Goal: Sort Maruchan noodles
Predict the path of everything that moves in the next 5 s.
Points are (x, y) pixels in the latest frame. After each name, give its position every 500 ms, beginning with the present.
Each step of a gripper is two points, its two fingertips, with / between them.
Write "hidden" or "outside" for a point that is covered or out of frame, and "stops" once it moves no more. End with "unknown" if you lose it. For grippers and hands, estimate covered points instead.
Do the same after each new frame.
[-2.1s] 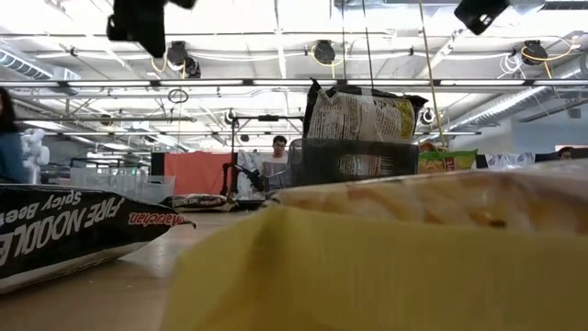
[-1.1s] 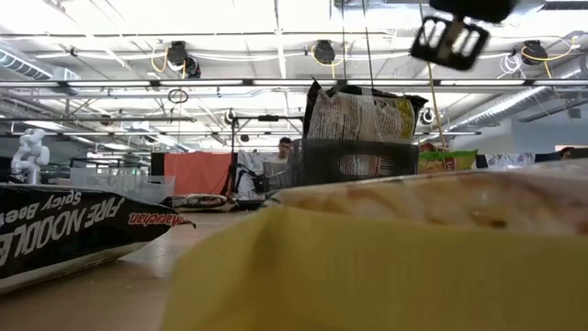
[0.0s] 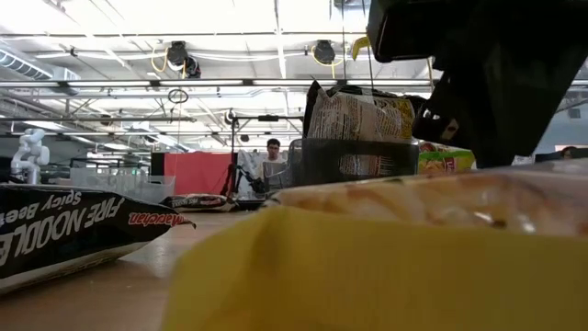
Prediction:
yellow Maruchan noodle packet: (404, 253) (404, 253) (404, 253) (404, 253) (368, 253) (347, 257) (364, 151) (320, 66) (261, 24) (231, 24) (246, 26)
robot's right gripper: (512, 147)/(496, 164) (509, 173)/(496, 191) (503, 186)/(491, 205) (508, 196)/(496, 213) (510, 217)/(496, 237) (505, 226)/(503, 227) (400, 7)/(400, 7) outside outside outside outside

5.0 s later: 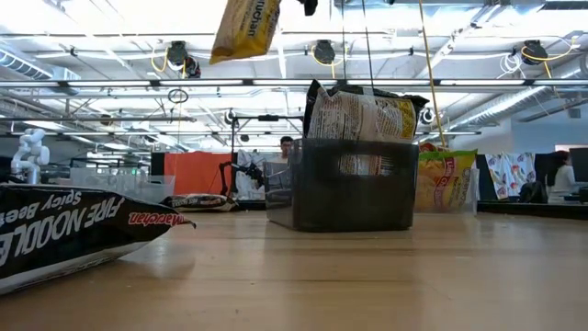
yellow Maruchan noodle packet: (246, 26) (236, 35) (202, 41) (194, 43) (194, 46) (193, 49) (193, 52) stops
robot's left gripper: outside outside (108, 6)/(109, 2) (109, 49)/(111, 47) (108, 58)/(113, 57) (153, 33)/(156, 30) (172, 14)/(174, 12) (174, 24)/(178, 22) (185, 16)/(188, 12) (184, 17)/(186, 14) (182, 25)/(185, 23)
robot's right gripper: outside outside outside (204, 0)/(204, 0) (202, 2)/(202, 2) (201, 8)/(201, 8) stops

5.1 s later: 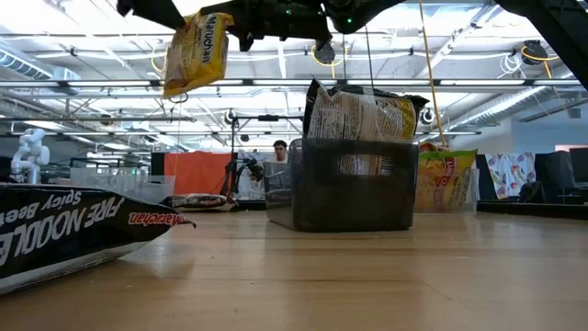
yellow Maruchan noodle packet: (197, 54) (210, 60) (205, 64) (194, 82) (180, 99) (160, 112) (161, 114) (161, 119) (150, 129) (140, 143) (131, 157)
robot's left gripper: (185, 33)/(188, 30) (194, 53)/(196, 52) (193, 54)/(194, 54) (193, 57)/(193, 57) (182, 66)/(182, 66) (172, 78)/(172, 78) (168, 80)/(168, 80) (161, 84)/(161, 84) (142, 94)/(142, 94) (124, 100)/(124, 100) (116, 121)/(116, 121)
robot's right gripper: (201, 8)/(201, 8) (200, 9)/(200, 9) (200, 10)/(200, 10) (201, 1)/(201, 1) outside outside outside outside outside outside outside

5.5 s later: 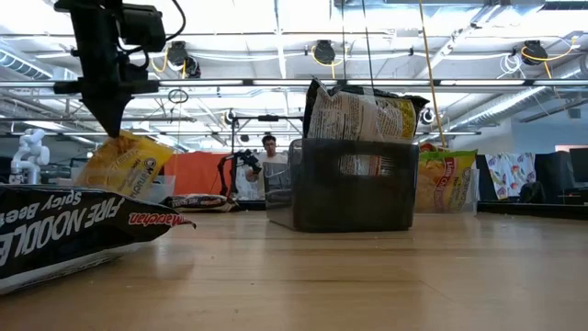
robot's left gripper: (115, 137)/(115, 137) (113, 137)/(116, 138) (94, 139)/(100, 139) (96, 134)/(103, 134) (124, 88)/(130, 86) (125, 59)/(130, 54) (112, 26)/(116, 16) (98, 11)/outside (85, 1)/outside (99, 16)/(93, 2) (117, 32)/(109, 14)
robot's right gripper: outside outside outside outside outside outside (360, 8)/(360, 8) outside outside outside outside

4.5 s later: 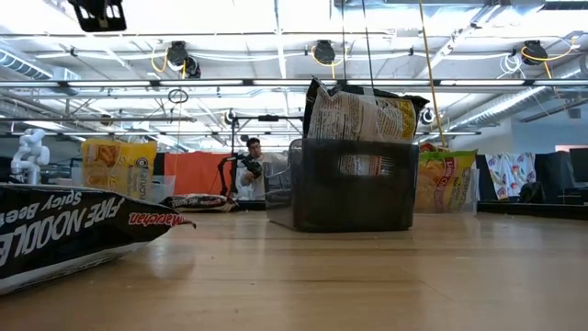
black Maruchan Fire Noodle packet: (60, 230) (60, 230) (60, 230) (60, 230) (60, 230) (60, 230) (60, 230) (60, 230) (58, 232) (55, 234) (49, 234)
robot's left gripper: (99, 16)/(93, 2) (117, 32)/(109, 14) (106, 102)/(96, 88) (95, 144)/(82, 130) (95, 190)/(85, 181) (111, 198)/(103, 187) (88, 209)/(79, 197) (101, 202)/(92, 189) (78, 248)/(70, 238) (44, 211)/(34, 192) (41, 221)/(28, 203)

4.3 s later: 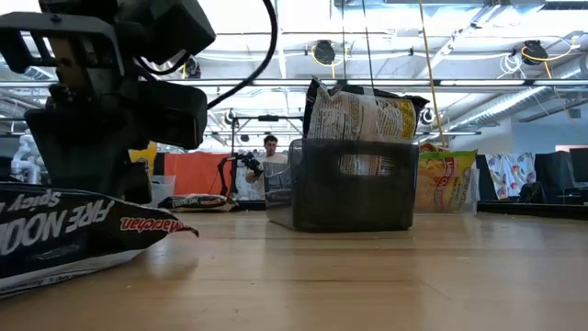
black Maruchan Fire Noodle packet: (57, 234) (51, 234) (45, 234) (39, 236) (42, 234) (73, 224) (133, 197) (186, 168) (211, 139) (229, 105) (279, 80)
robot's left gripper: (73, 241)/(64, 229) (29, 208)/(16, 187) (41, 230)/(27, 213) (3, 242)/outside outside (97, 197)/(97, 197) (164, 140)/(164, 140) (193, 100)/(193, 100) (206, 111)/(206, 111) (220, 68)/(220, 68) (266, 49)/(266, 49)

